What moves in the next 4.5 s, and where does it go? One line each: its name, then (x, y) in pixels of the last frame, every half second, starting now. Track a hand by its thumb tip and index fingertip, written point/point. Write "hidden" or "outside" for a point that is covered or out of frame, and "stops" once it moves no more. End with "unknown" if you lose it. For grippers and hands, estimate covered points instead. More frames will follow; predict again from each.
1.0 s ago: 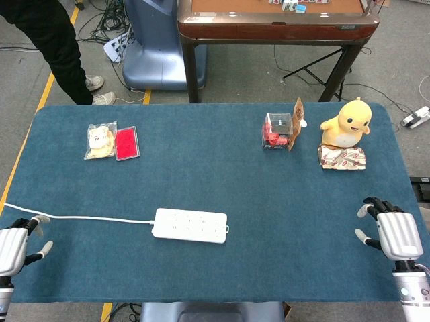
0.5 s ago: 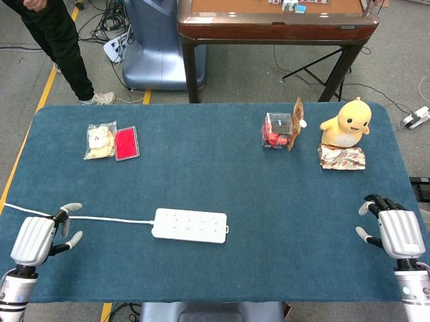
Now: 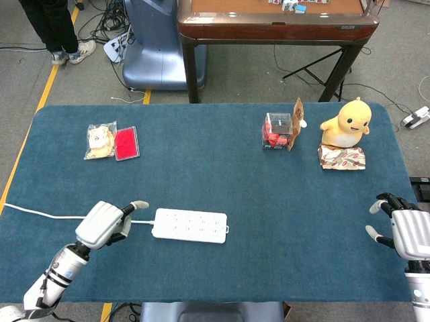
left robot hand: (129, 219)/(148, 205) (157, 229)/(175, 217) (162, 234)/(177, 223) (157, 232)/(171, 222) (155, 231)/(168, 222) (155, 231)/(168, 223) (153, 230)/(167, 221) (152, 231)/(166, 222) (115, 220)/(128, 202) (60, 223)/(69, 201)
right robot hand: (367, 227)/(372, 211) (366, 227)/(370, 211) (363, 227)/(368, 212) (362, 227)/(366, 212) (359, 228)/(363, 212) (359, 228)/(363, 213) (358, 227)/(361, 212) (358, 227)/(361, 212) (353, 226)/(357, 211) (345, 225)/(349, 209)

